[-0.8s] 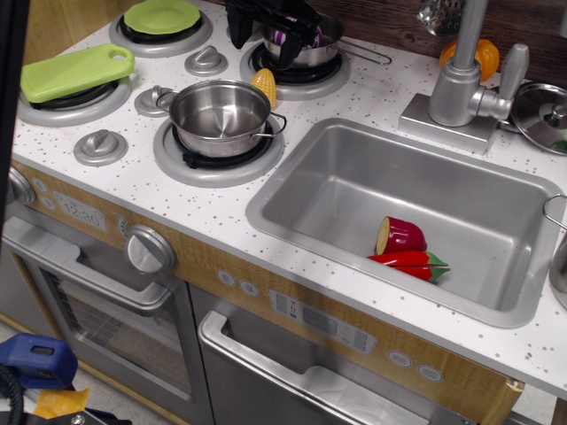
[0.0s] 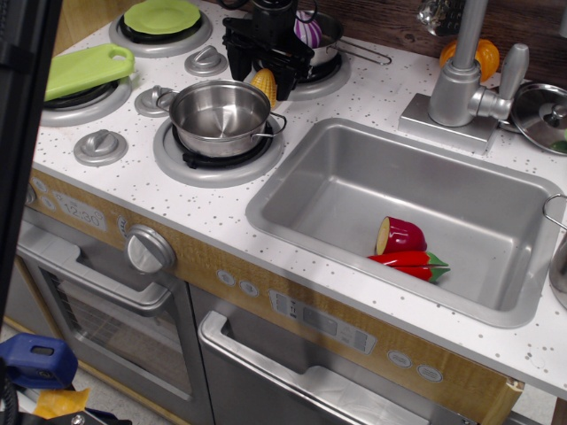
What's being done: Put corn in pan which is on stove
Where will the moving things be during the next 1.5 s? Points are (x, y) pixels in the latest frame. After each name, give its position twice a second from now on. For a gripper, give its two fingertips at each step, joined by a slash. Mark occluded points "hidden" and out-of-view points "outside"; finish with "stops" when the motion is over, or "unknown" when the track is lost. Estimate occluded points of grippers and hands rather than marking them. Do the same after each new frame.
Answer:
yellow toy corn: (262, 89) (252, 65) (241, 41) (230, 38)
black robot gripper: (238, 81)/(282, 98) (228, 61)/(268, 79) (217, 40)/(255, 61) (206, 39)/(243, 61)

